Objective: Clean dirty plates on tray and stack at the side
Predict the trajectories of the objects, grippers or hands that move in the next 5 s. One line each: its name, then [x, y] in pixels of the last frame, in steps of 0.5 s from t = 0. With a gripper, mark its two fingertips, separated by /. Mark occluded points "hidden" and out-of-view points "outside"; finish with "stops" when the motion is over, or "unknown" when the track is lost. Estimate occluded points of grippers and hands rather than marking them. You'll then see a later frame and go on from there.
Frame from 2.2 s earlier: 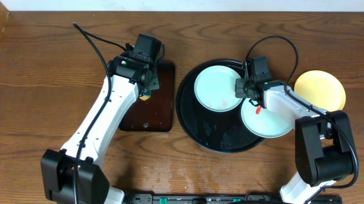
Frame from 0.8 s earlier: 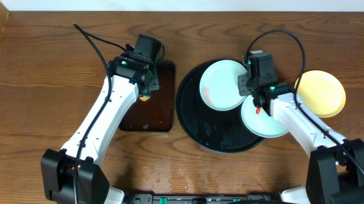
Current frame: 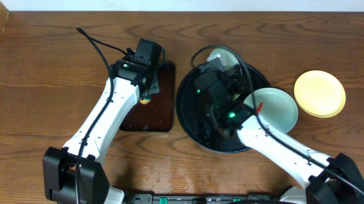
pale green plate: [225, 74] [228, 75] [230, 76] [229, 75] [229, 67] [235, 65] [278, 76] [320, 88] [332, 92] [324, 91] [318, 91]
robot's right gripper: [238, 65]/[238, 65] [233, 65]/[233, 65] [234, 64]/[234, 64] [234, 64]/[234, 64] [239, 62]/[239, 62] [247, 59]/[247, 59] [265, 58]/[265, 58] [355, 94]/[355, 94] [351, 109]/[351, 109] [329, 103]/[335, 111] [307, 102]/[314, 106]

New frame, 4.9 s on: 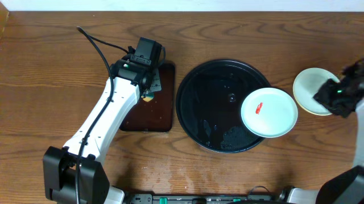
pale green plate: [269, 112] [269, 112] [269, 112] [269, 113] [267, 110] [265, 106] [253, 95] [236, 88] [230, 91] stops
green and yellow sponge: [148, 88] [148, 88] [148, 88] [148, 88] [148, 88] [148, 88] [148, 88] [148, 88] [148, 87] [163, 85] [187, 81]
robot's left gripper: [142, 84]/[144, 84] [142, 83]/[144, 83] [142, 84]/[144, 84] [142, 84]/[144, 84] [142, 84]/[144, 84] [142, 84]/[144, 84] [142, 84]/[144, 84] [142, 84]/[144, 84] [143, 83]/[145, 82] [154, 71]/[156, 71] [179, 65]/[180, 65]
robot's right gripper: [315, 97]/[322, 102] [296, 117]/[303, 121] [295, 122]/[298, 124] [295, 122]/[297, 124] [294, 123]/[296, 125] [295, 124]/[295, 124] [280, 101]/[280, 101] [260, 87]/[260, 87] [254, 93]/[254, 93] [253, 95]/[254, 95] [250, 92]/[258, 92]

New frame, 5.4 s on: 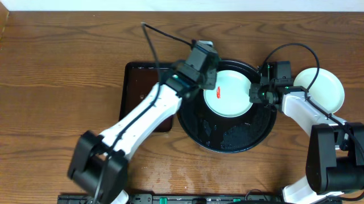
green and yellow sponge: [207, 78] [214, 78] [214, 78] [218, 74] [219, 79] [218, 83] [219, 83] [216, 78] [213, 72] [199, 73] [167, 83]
robot's left gripper: [206, 72]/[208, 72] [210, 74]/[212, 75] [211, 74]/[213, 75] [217, 67]/[219, 68] [216, 75]/[217, 75] [215, 83]/[216, 84] [218, 89]/[220, 89] [236, 102]/[237, 102] [221, 66]/[222, 66] [195, 74]/[196, 74] [147, 79]/[149, 79]

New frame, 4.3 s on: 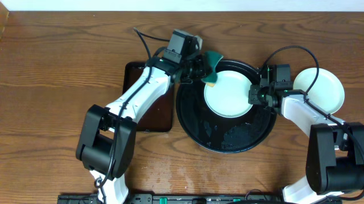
pale green plate: [229, 94] [229, 94] [229, 94] [229, 94] [230, 93] [234, 89] [239, 83] [234, 77] [235, 74] [242, 75] [239, 80]
green and yellow sponge: [212, 69] [180, 79] [147, 89] [141, 91] [141, 91] [141, 91] [141, 91] [141, 91] [141, 90] [142, 89] [144, 88]
robot's left gripper: [209, 70]/[210, 70] [170, 77]/[171, 77] [137, 90]/[139, 90] [136, 91]/[138, 91] [136, 91]/[138, 91] [137, 90]/[138, 90] [137, 90]/[138, 90] [136, 90]/[138, 90] [136, 90]/[138, 90] [137, 88]/[138, 88] [139, 88]/[140, 88]
robot's right gripper: [254, 93]/[254, 93] [253, 93]/[254, 93] [253, 93]/[254, 93] [253, 93]/[254, 93] [253, 93]/[253, 93] [271, 80]/[271, 80] [262, 76]/[262, 76] [244, 65]/[244, 65] [240, 62]/[240, 62] [246, 64]/[246, 64] [259, 71]/[259, 71]

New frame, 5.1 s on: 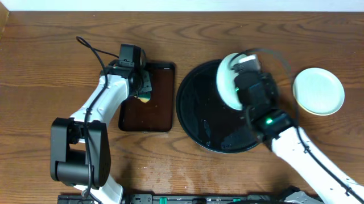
pale green plate: [237, 82] [255, 69] [319, 78] [324, 89] [320, 90] stops
robot's left gripper: [141, 87]/[142, 87] [144, 87]/[145, 87] [144, 87]/[145, 87] [144, 87]/[145, 87] [143, 87]/[146, 87] [140, 88]/[149, 87] [134, 88]/[154, 86] stops
robot's right gripper: [259, 72]/[259, 72] [288, 69]/[288, 69] [352, 93]/[352, 93] [346, 109]/[346, 109] [330, 96]/[338, 107] [285, 98]/[296, 105] [267, 92]/[289, 100] [267, 92]/[289, 100] [267, 92]/[289, 100] [274, 84]/[299, 91] [288, 88]/[322, 86]

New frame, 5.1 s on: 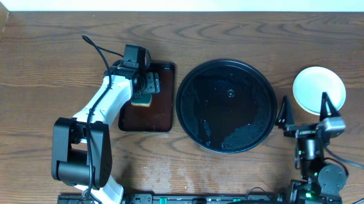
robot's left gripper: [134, 88]/[155, 86] [134, 88]/[155, 86] [134, 88]/[155, 86] [134, 88]/[155, 86] [134, 88]/[155, 86] [134, 88]/[155, 86] [133, 88]/[155, 85] [112, 61]/[140, 58] [84, 91]/[117, 89] [76, 137]/[107, 133] [73, 118]/[102, 116]
robot's right gripper: [287, 95]/[322, 92] [267, 112]/[299, 107] [263, 119]/[293, 114] [266, 118]/[297, 115] stops

